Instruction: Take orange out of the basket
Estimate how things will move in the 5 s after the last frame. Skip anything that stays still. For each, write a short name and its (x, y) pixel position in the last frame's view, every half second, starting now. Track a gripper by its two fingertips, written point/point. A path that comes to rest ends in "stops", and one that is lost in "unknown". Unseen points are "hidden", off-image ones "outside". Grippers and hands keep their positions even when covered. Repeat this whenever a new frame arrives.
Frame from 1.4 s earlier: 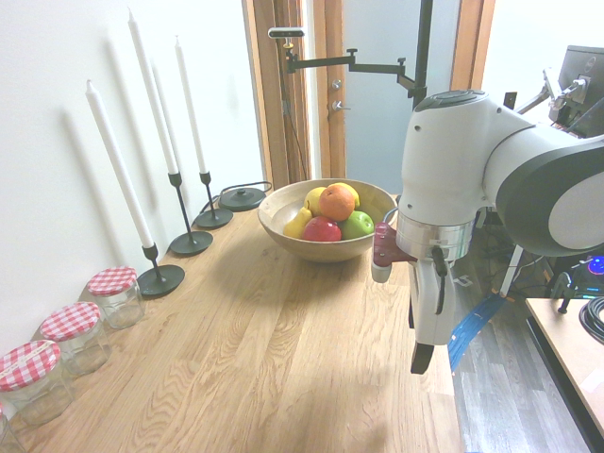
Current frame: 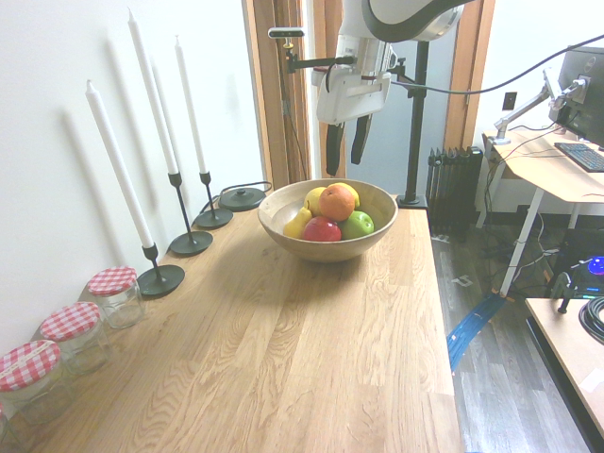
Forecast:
orange: (336, 203) (338, 202) (336, 203) (336, 204) (336, 204) (332, 198) (324, 173) (324, 244) (313, 303) (311, 318) (311, 323)
gripper: (354, 160)/(334, 171) (358, 173)/(336, 182) (355, 191)/(333, 200) (350, 201)/(328, 211) (348, 201)/(327, 212) (345, 200)/(329, 208) (332, 157)/(317, 166) (333, 242)/(323, 264) (319, 295)/(309, 321) (318, 308)/(308, 333) (318, 309)/(308, 335)

